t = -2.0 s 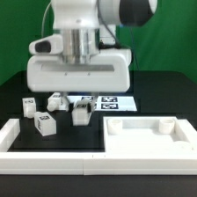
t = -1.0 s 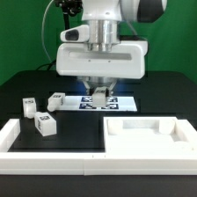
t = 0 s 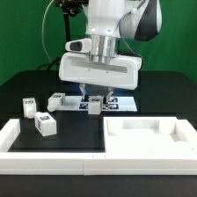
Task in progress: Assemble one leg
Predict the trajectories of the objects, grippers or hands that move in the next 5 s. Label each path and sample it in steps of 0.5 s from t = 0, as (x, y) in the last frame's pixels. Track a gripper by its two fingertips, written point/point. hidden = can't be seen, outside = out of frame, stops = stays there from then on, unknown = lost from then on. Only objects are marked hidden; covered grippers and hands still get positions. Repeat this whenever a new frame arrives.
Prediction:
white table leg with tags: (95, 105) (101, 106) (101, 106) (101, 106) (101, 106) (101, 106) (102, 106) (108, 98) (112, 89) (122, 84) (144, 81)
gripper: (89, 101)/(102, 103) (96, 102)/(122, 103) (95, 103)/(122, 103) (96, 93)/(122, 93) (92, 101)/(118, 101) (91, 107)/(116, 108) (95, 107)/(110, 109) (100, 104)/(111, 105) (107, 86)/(119, 86) (124, 80)/(137, 79) (134, 73)/(149, 72)

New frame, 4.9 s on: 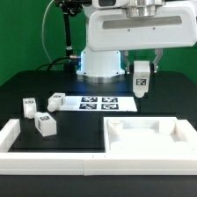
white table leg with tags: (141, 78) (154, 89) (157, 98) (161, 103) (174, 108) (185, 116) (187, 119) (186, 119) (185, 121) (184, 126) (184, 127)
gripper: (135, 72)/(149, 71) (149, 79)/(164, 79) (158, 89)/(174, 89) (150, 87)/(166, 87) (171, 97)/(188, 96) (178, 103)/(195, 103) (183, 108)/outside (181, 107)/outside (180, 107)/(195, 107) (179, 113)/(195, 113) (178, 116)/(195, 116)

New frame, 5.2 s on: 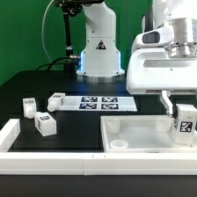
gripper: (178, 116)/(195, 116) (168, 118)/outside (167, 120)/outside (168, 118)/outside (175, 118)/(192, 118) (175, 118)/(190, 120) (179, 118)/(190, 121) (172, 116)/outside (169, 117)/outside (164, 119)/outside (169, 119)/outside

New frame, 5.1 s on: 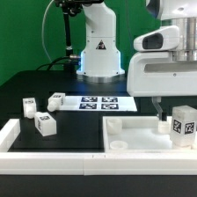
gripper: (168, 120)/outside (168, 119)/outside (176, 121)/outside (177, 120)/(194, 121) (177, 120)/(190, 124) (178, 120)/(188, 124) (172, 119)/outside (170, 121)/outside (174, 122)/(195, 122) (177, 122)/(194, 124) (182, 121)/(191, 125)

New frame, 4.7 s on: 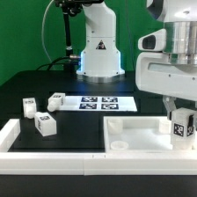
gripper: (178, 121)/(192, 125) (183, 121)/(189, 124) (176, 118)/outside (171, 120)/outside (170, 121)/outside (177, 121)/(194, 122) (177, 118)/(189, 122) (185, 118)/(190, 124) (179, 115)/outside (174, 117)/outside (172, 122)/outside

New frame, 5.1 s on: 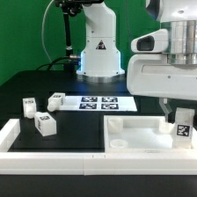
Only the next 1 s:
white table leg with tags: (183, 129) (178, 129) (172, 129)
white square tabletop: (145, 135) (142, 135) (139, 134)
gripper: (172, 122)/outside (163, 122)/(178, 126) (156, 121)/(171, 126)

